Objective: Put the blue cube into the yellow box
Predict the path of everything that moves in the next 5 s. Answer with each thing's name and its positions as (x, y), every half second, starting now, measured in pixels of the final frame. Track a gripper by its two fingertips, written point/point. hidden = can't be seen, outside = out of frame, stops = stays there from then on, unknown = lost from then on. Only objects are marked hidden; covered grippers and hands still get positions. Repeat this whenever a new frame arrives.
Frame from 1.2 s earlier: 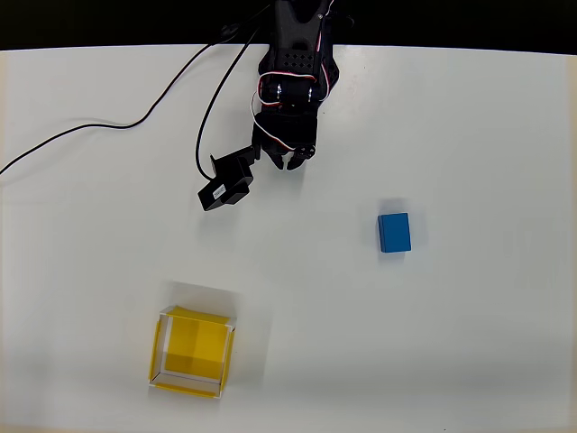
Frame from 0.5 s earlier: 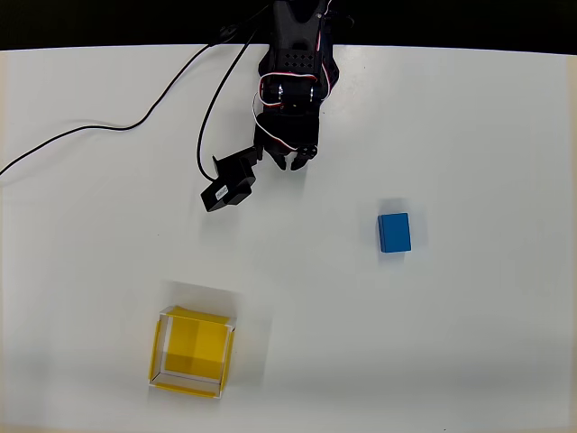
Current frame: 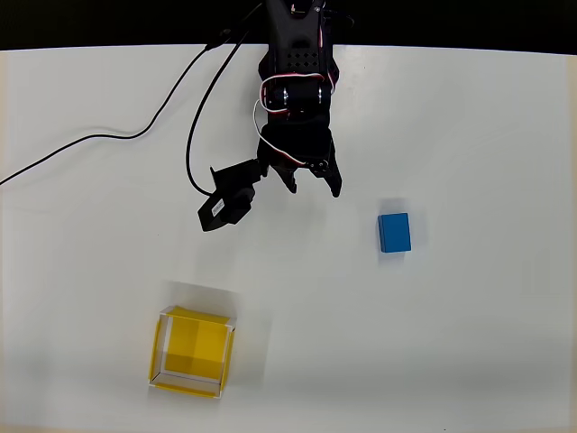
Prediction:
blue cube: (394, 233) (394, 233) (394, 233) (394, 233) (394, 233) (384, 239) (329, 271) (227, 327) (188, 355) (186, 358) (192, 362)
gripper: (296, 194)/(329, 199) (325, 224)/(372, 231) (356, 242)/(403, 248) (374, 240)/(419, 245) (380, 239)/(416, 241) (381, 234)/(404, 234) (326, 276)/(350, 277) (212, 332)/(237, 338) (167, 364)/(192, 372) (167, 358)/(193, 369) (162, 365)/(196, 379)

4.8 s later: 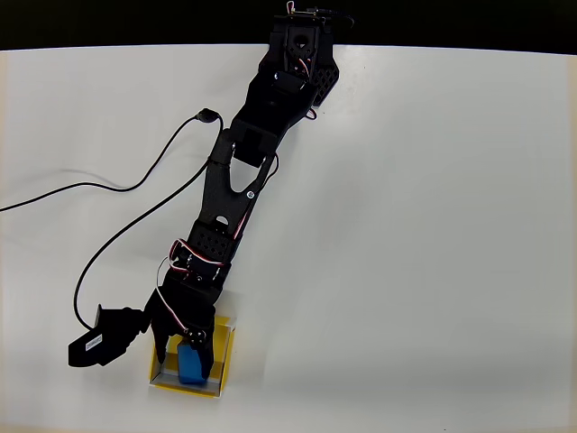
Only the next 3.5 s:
gripper: (163, 366)/(197, 381) (193, 341)/(218, 349) (267, 274)/(286, 275) (279, 225)/(295, 225) (281, 207)/(291, 207) (285, 174)/(285, 174) (284, 169)/(284, 169) (284, 168)/(284, 168)

